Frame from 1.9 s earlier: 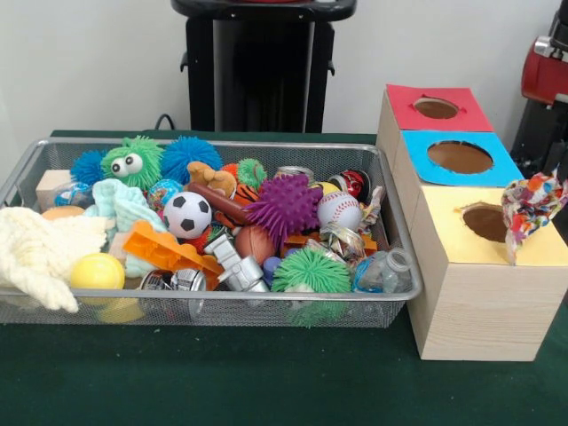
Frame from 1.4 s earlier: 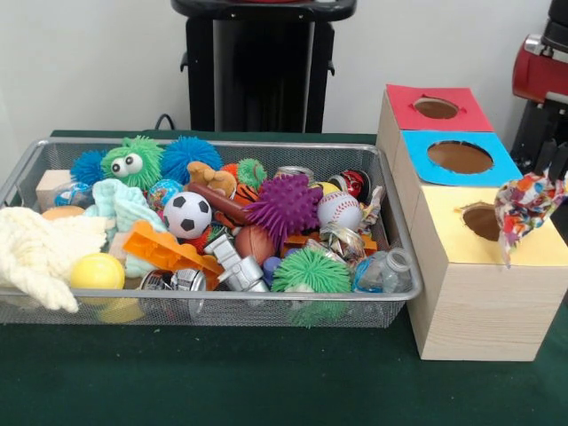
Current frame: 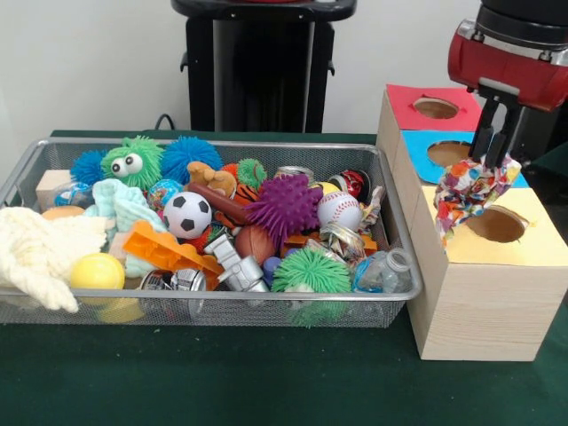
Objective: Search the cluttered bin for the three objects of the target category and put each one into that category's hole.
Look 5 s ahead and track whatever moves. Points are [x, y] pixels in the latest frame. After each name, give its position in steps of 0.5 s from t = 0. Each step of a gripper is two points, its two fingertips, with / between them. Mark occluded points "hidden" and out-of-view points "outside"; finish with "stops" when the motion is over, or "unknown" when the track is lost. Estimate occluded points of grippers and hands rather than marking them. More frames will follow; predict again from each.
crumpled multicolored wrapper: [472, 191] [467, 198] [459, 203] [455, 205] [459, 205] [467, 206] [470, 205] [486, 202] [490, 198] stops
gripper: [476, 160]/[476, 160] [470, 167]/[470, 167] [460, 178]/[460, 178] [454, 182]/[454, 182] [471, 193]/[434, 177] [470, 195]/[433, 179] [472, 192]/[433, 176] [489, 165]/[447, 149] [483, 138]/[438, 123] [470, 135]/[425, 119] [468, 135]/[424, 120]

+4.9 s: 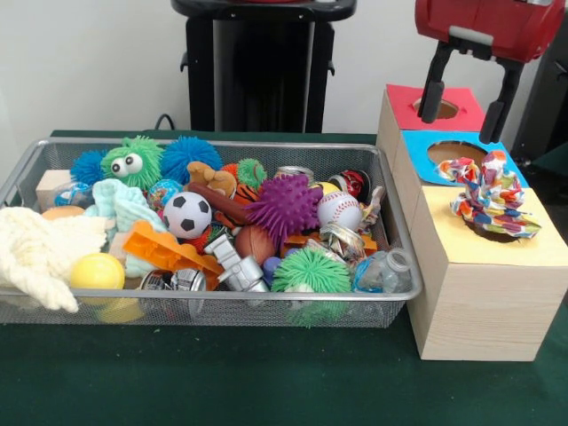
gripper: [470, 135]/[425, 120] [465, 137]/[421, 121] [462, 140]/[419, 124] [460, 144]/[417, 128] [461, 149]/[418, 133] [458, 165]/[417, 149] [452, 177]/[412, 160] [462, 176]/[421, 160] [454, 166]/[454, 166] stops

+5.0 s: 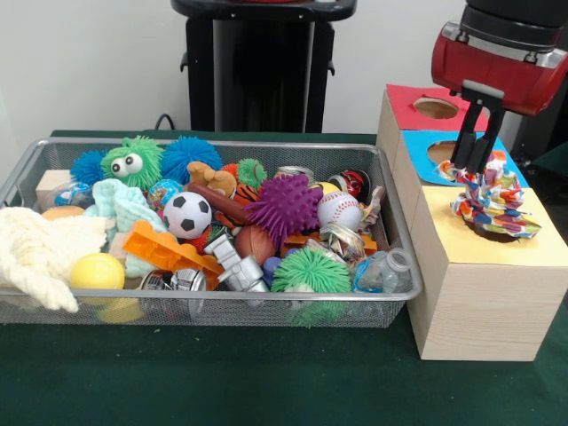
gripper: [458, 166]/[458, 166] [477, 164]/[477, 164] [481, 165]/[481, 165] [480, 185]/[480, 185] [468, 224]/[468, 224] [448, 225]/[448, 225] [445, 216]/[445, 216] [450, 211]/[450, 211] [470, 210]/[470, 210] [502, 206]/[502, 206] [513, 196]/[513, 196]

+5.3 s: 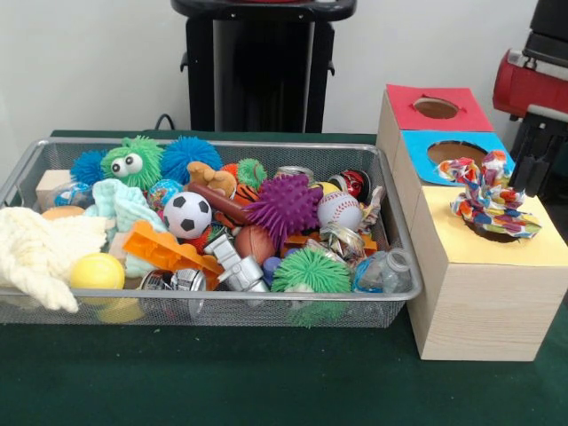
crumpled multicolored wrapper: [491, 197] [491, 197] [491, 197] [491, 197] [491, 197] [491, 197] [491, 197] [491, 199] [491, 208] stops
gripper: [517, 189]/[517, 189] [501, 177]/[501, 177] [474, 171]/[474, 171] [457, 163]/[457, 163] [453, 168]/[453, 168] [455, 178]/[455, 178] [455, 179]/[455, 179] [456, 186]/[456, 186] [458, 208]/[458, 208] [458, 213]/[458, 213] [458, 214]/[458, 214]

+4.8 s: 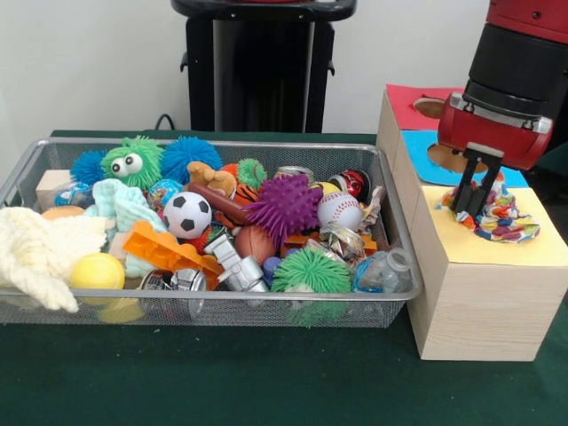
crumpled multicolored wrapper: [491, 211] [491, 213] [497, 218] [499, 229] [501, 240] [501, 241] hidden hidden hidden hidden hidden
gripper: [458, 213]/[458, 213] [460, 218]/[460, 218] [471, 226]/[471, 226] [470, 246]/[470, 246] [478, 254]/[478, 254] [477, 229]/[477, 229] [472, 171]/[472, 171] [453, 131]/[453, 131] [383, 121]/[383, 121] [310, 129]/[310, 129] [279, 117]/[279, 117]

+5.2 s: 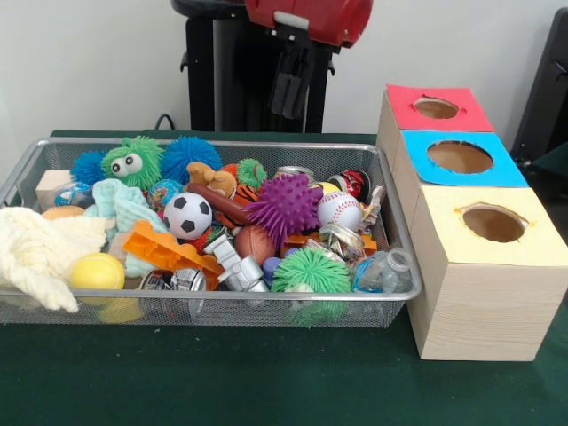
gripper: [275, 111]/[275, 111] [230, 109]/[230, 109] [193, 114]/[193, 114] [201, 128]/[201, 128] [209, 156]/[209, 156] [202, 163]/[202, 163] [153, 163]/[153, 163] [138, 163]/[138, 163] [156, 176]/[156, 176] [177, 213]/[177, 213] [187, 225]/[187, 225]

